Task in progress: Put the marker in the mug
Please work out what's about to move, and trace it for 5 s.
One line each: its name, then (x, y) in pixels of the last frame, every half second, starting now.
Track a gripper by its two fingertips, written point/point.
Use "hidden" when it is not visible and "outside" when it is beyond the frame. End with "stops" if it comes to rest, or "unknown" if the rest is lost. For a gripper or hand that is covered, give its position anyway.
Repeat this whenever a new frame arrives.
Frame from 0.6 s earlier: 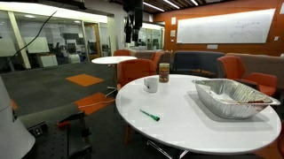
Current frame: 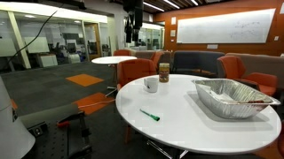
green marker: (150, 115) (150, 115) (150, 115) (150, 115) (150, 115) (150, 115) (151, 114) (152, 111) (155, 97) (158, 79) (156, 72)
gripper: (135, 42)/(129, 43) (141, 61)/(142, 59) (147, 85)/(153, 80) (147, 97)/(158, 91) (142, 108)/(154, 101) (142, 115)/(153, 109) (149, 117)/(155, 114) (153, 114)/(154, 114) (156, 98)/(157, 97) (162, 79)/(162, 78) (159, 70)/(159, 69)

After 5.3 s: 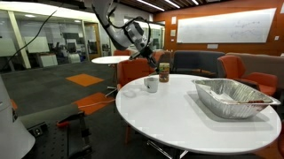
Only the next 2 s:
green marker: (155, 72) (154, 77) (154, 82) stops
gripper: (158, 71)/(158, 71) (157, 75)/(157, 74) (154, 76)/(155, 75) (158, 70)/(158, 68) (161, 67)/(158, 66)

